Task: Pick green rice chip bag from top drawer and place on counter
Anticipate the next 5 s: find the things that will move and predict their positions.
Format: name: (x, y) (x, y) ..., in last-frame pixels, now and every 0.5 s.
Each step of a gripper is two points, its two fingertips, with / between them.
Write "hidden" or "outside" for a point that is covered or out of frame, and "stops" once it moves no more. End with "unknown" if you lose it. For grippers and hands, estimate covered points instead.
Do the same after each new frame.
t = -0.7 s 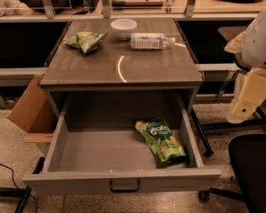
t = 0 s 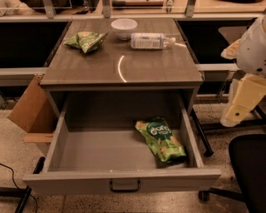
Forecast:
robot gripper: (227, 124)/(222, 55) (217, 129)/(215, 61) (200, 134)/(201, 74) (181, 140)/(185, 90) (162, 146)/(168, 105) (156, 150)/(162, 112) (150, 154)/(157, 119) (153, 153)/(159, 126) (154, 148)/(158, 130) (155, 144)/(156, 134) (155, 143)/(155, 136)

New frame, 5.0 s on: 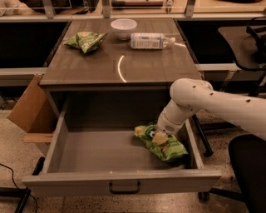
green rice chip bag: (161, 142) (162, 140) (167, 125) (171, 109) (168, 102) (161, 82) (155, 67) (151, 51) (147, 40) (143, 40) (138, 56)
robot gripper: (155, 143)/(155, 136) (156, 136)/(157, 131) (164, 118)/(165, 111) (170, 100)/(171, 92) (167, 94)/(168, 86) (160, 73)/(162, 64) (154, 57)/(156, 49) (150, 42)/(151, 34) (146, 31)/(148, 23) (143, 30)/(145, 19) (141, 40)/(142, 18)

